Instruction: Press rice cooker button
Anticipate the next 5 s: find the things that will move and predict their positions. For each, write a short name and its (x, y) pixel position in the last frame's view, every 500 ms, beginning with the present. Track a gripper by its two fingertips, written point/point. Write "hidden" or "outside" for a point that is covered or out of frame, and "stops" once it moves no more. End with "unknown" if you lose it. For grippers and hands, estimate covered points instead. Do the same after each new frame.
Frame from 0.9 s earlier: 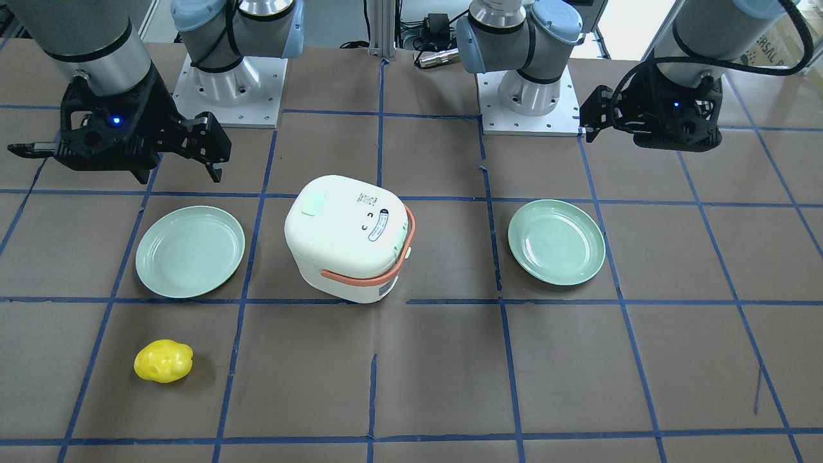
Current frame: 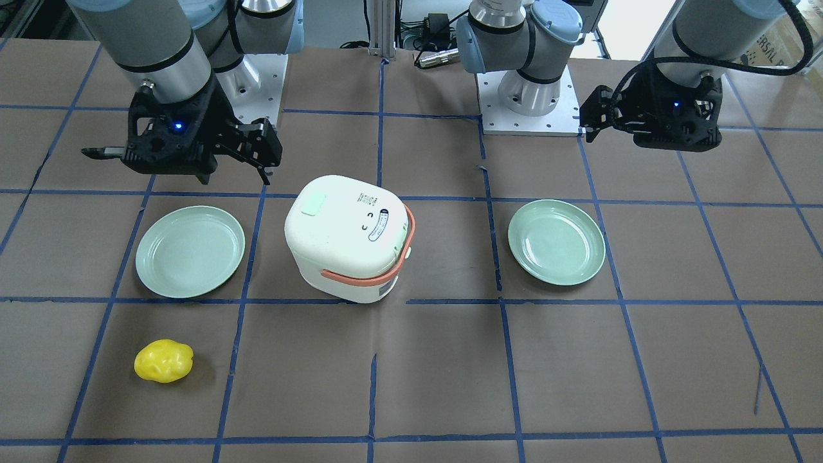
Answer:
robot's right gripper: (266, 181)/(206, 180) (291, 196)/(265, 196) (291, 206)/(289, 206) (301, 210)/(300, 210) (309, 217)/(307, 218) (310, 217)/(307, 217) (310, 216)/(307, 216) (309, 213)/(307, 213) (311, 209)/(309, 209) stops

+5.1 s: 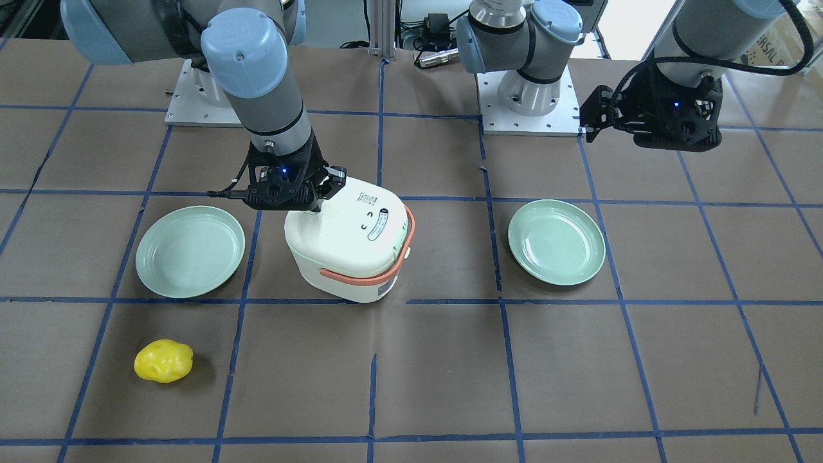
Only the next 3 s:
robot's right gripper: (316, 209)/(313, 209) (312, 207)/(309, 207) (313, 206)/(310, 206) (311, 203)/(308, 203) (293, 190)/(277, 188) (262, 194)/(200, 187) (255, 193)/(189, 187)

